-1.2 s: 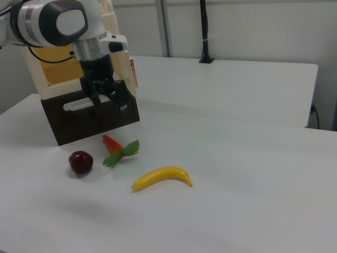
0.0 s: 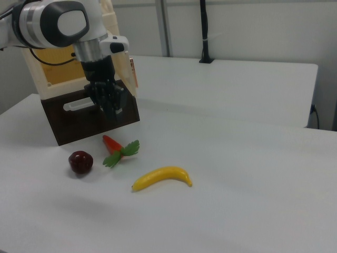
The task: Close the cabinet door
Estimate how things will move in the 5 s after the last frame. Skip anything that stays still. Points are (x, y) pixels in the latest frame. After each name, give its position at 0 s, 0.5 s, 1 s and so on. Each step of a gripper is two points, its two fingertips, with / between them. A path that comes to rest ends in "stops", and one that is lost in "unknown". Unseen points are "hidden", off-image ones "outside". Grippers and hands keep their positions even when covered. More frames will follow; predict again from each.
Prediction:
cream cabinet door with copper handle: (123, 64) (123, 64) (123, 64) (117, 65) (112, 66) (105, 66) (95, 63) (84, 61) (78, 59) stops
gripper: (120, 120)/(110, 118) (119, 110)/(118, 110) (135, 54)/(135, 53) (143, 34)/(143, 34) (128, 43)/(128, 43) (111, 53)/(111, 53) (90, 58)/(90, 57) (66, 57)/(66, 57) (60, 52)/(60, 52) (57, 50)/(57, 50) (57, 51)/(57, 51)

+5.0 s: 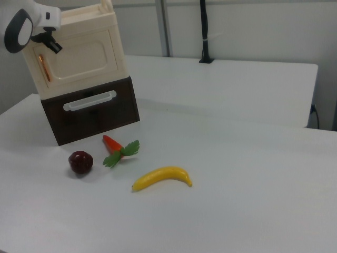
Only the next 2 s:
gripper: (57, 51)/(57, 51) (66, 57)/(66, 56) (92, 84)/(92, 84) (102, 103)/(102, 103) (105, 113)/(102, 113)

